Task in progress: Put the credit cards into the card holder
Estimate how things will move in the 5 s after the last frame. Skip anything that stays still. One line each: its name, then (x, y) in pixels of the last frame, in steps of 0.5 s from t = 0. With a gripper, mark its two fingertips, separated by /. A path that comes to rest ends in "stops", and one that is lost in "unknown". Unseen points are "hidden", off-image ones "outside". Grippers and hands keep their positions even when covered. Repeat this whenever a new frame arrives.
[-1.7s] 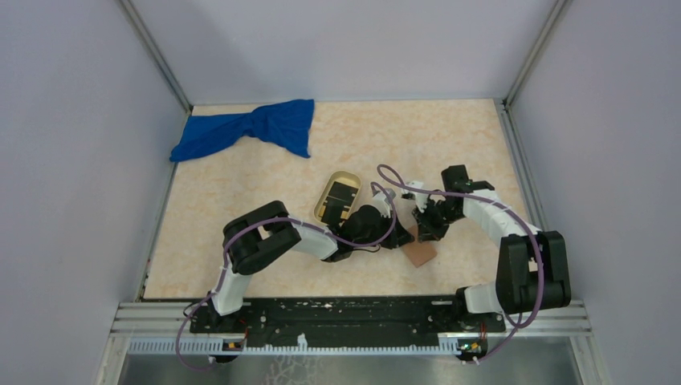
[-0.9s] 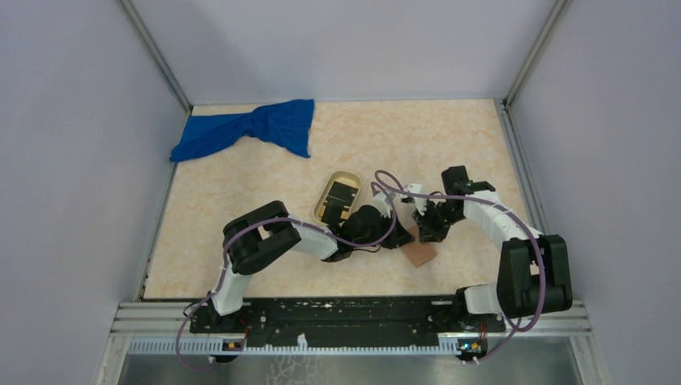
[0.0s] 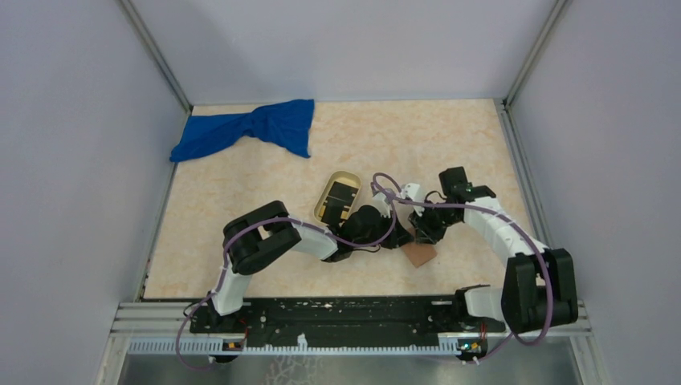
robot's right gripper: (415, 241)/(418, 236) (421, 236)/(426, 226) (430, 237)/(433, 233) (432, 235)/(432, 235) (432, 232)/(432, 231) (428, 235)/(428, 235) (422, 242)/(422, 242) stops

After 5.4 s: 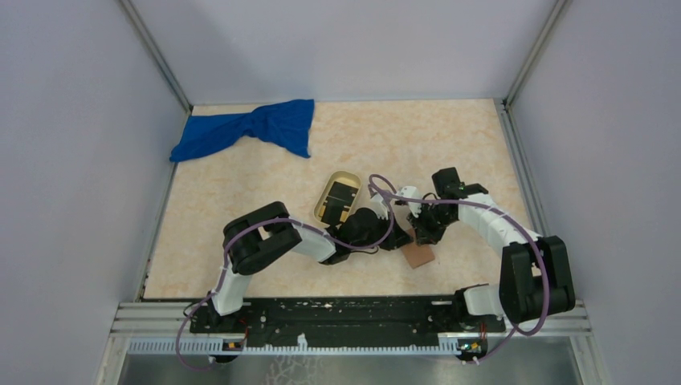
robot's left gripper: (412, 238)/(412, 238) (411, 239)/(411, 239) (409, 240)/(409, 240) (403, 242)/(403, 242) (400, 241)/(400, 241) (364, 206)/(383, 223) (310, 178)/(331, 196) (310, 186)/(329, 204) (310, 190)/(328, 207) (311, 197)/(329, 214) (314, 194)/(334, 211)
robot's right gripper: (418, 243)/(418, 243) (418, 244)/(418, 244) (418, 244)/(418, 244) (418, 245)/(418, 245) (416, 250)/(418, 247) (441, 194)/(464, 174) (448, 161)/(478, 148) (451, 151)/(482, 142) (450, 153)/(479, 145) (453, 155)/(482, 149) (459, 153)/(487, 149)

